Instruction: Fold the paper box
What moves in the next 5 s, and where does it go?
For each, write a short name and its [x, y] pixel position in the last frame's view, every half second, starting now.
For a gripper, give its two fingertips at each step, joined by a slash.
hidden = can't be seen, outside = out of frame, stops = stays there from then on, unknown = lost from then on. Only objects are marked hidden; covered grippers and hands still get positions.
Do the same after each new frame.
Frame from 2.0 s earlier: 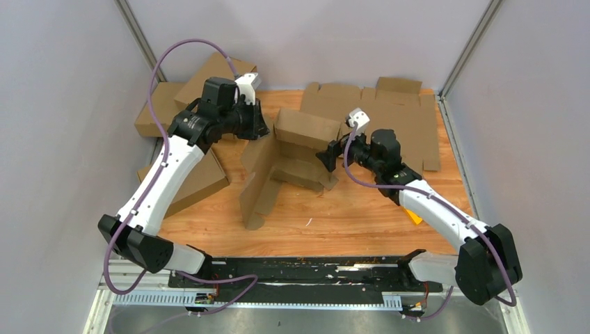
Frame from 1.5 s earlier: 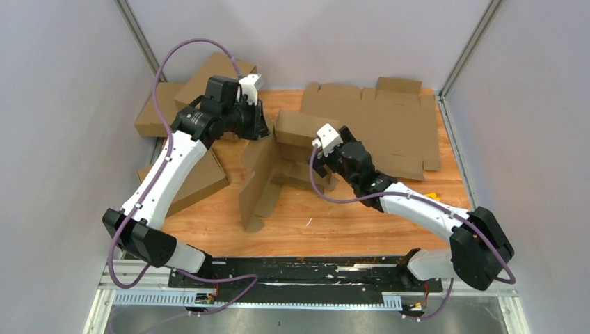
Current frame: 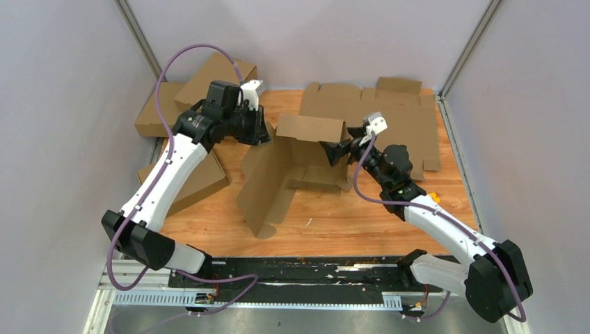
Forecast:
robot's left gripper: [269, 139]/[271, 139] [265, 137]/[267, 138] [264, 138]/[267, 138] [265, 139]/[269, 140] [267, 141]/[272, 142] [269, 144]/[275, 145] [271, 149]/[276, 150] [274, 147]/[279, 149] [272, 147]/[280, 150] [272, 128]/[291, 138] [278, 116]/[296, 131]
robot's right gripper: [321, 141]/[346, 128] [317, 158]/[337, 142] [329, 158]/[348, 148] [335, 137]/[351, 143] [324, 137]/[339, 149] [338, 136]/[354, 145] [345, 151]/[360, 159] [341, 148]/[356, 155] [335, 148]/[347, 154] [332, 146]/[344, 152] [331, 144]/[343, 150]

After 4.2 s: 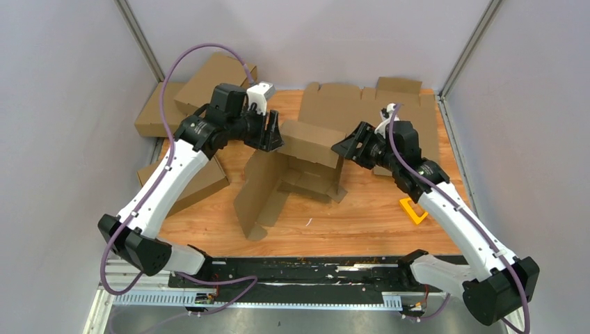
partly folded cardboard box: [288, 173] [283, 173] [280, 173] [281, 175] [280, 175] [278, 174] stops
robot's left gripper: [270, 138]/[284, 144] [273, 121]/[292, 137] [281, 121]/[299, 136] [285, 126]/[303, 136] [281, 129]/[299, 141] [279, 123]/[299, 133] [273, 110]/[295, 115] [237, 126]/[263, 132] [245, 151]/[267, 157] [251, 155]/[265, 159] [252, 156]/[266, 160]
robot's right gripper: [333, 147]/[345, 153] [331, 146]/[343, 152] [330, 143]/[342, 149] [330, 142]/[342, 148] [329, 141]/[340, 148] [324, 136]/[341, 141] [322, 141]/[344, 146] [329, 155]/[353, 152] [313, 168]/[333, 162] [312, 163]/[331, 161] [316, 164]/[344, 161]

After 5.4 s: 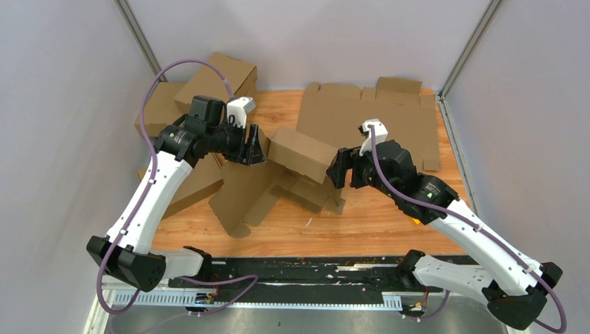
robot's left gripper: [252, 156]/[266, 160] [252, 157]/[265, 161] [253, 157]/[266, 161] [253, 158]/[266, 162] [254, 159]/[266, 162] [256, 159]/[265, 162] [256, 160]/[265, 162] [258, 159]/[266, 162] [260, 157]/[270, 160] [245, 134]/[269, 148] [277, 125]/[290, 153]
robot's right gripper: [328, 171]/[352, 165] [334, 171]/[349, 167] [328, 170]/[338, 167] [333, 172]/[345, 169] [319, 177]/[336, 171] [313, 172]/[331, 164] [322, 163]/[335, 158] [329, 154]/[335, 151] [333, 148]/[334, 147] [329, 149]/[331, 148] [326, 147]/[327, 147]

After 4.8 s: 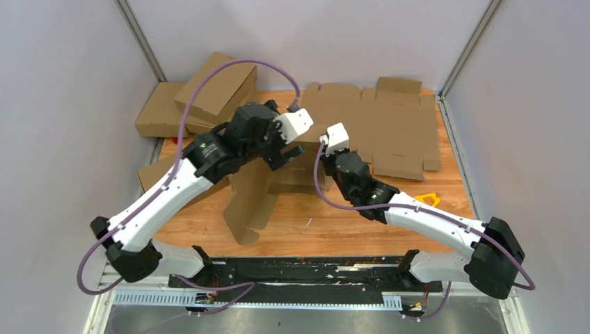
partly folded cardboard box: [277, 177] [276, 177] [275, 178] [273, 177] [269, 174] [263, 162] [261, 155] [260, 149] stops
robot's left gripper: [269, 123]/[286, 149] [281, 117]/[293, 144] [283, 123]/[293, 148] [286, 132]/[293, 154] [287, 128]/[293, 147] [290, 132]/[291, 134] [284, 122]/[294, 148] [287, 119]/[294, 146] [291, 123]/[294, 135] [290, 114]/[299, 141] [228, 101]/[254, 120]

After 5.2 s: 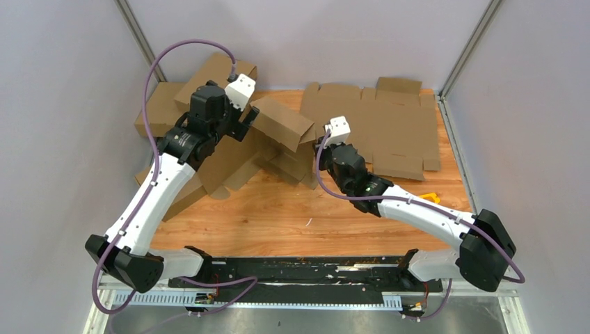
partly folded cardboard box: [258, 146] [258, 146] [259, 146] [268, 151] [278, 162] [283, 168] stops
robot's left gripper: [216, 105]/[243, 120] [215, 117]/[238, 128] [229, 125]/[229, 125] [248, 131]/[248, 131] [256, 144]/[256, 144] [258, 147]/[258, 147] stops
robot's right gripper: [314, 145]/[315, 144] [313, 144]/[314, 144] [307, 143]/[308, 143] [311, 143]/[311, 143] [320, 152]/[321, 151] [319, 164]/[329, 159] [323, 176]/[340, 165] [327, 182]/[347, 167] [357, 167]/[377, 161] [345, 171]/[349, 169] [325, 169]/[337, 161]

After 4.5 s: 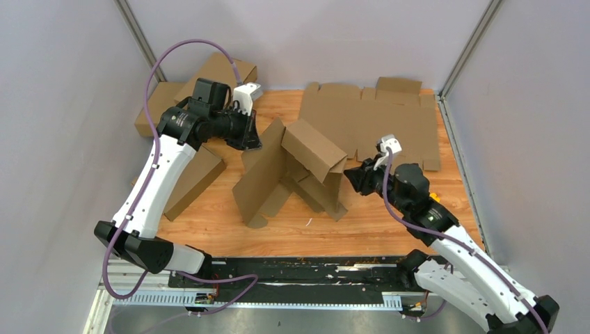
partly folded cardboard box: [288, 171] [286, 171] [284, 171] [285, 171] [286, 172] [287, 173] [287, 173] [286, 172] [286, 170] [289, 166] [297, 158]
robot's right gripper: [345, 171]/[349, 169] [325, 169]/[337, 161] [320, 167]/[338, 156] [317, 171]/[332, 158] [328, 177]/[347, 161] [337, 170]/[358, 162] [325, 175]/[345, 182] [317, 164]/[336, 172] [322, 160]/[336, 162] [323, 157]/[341, 152] [337, 139]/[358, 134]

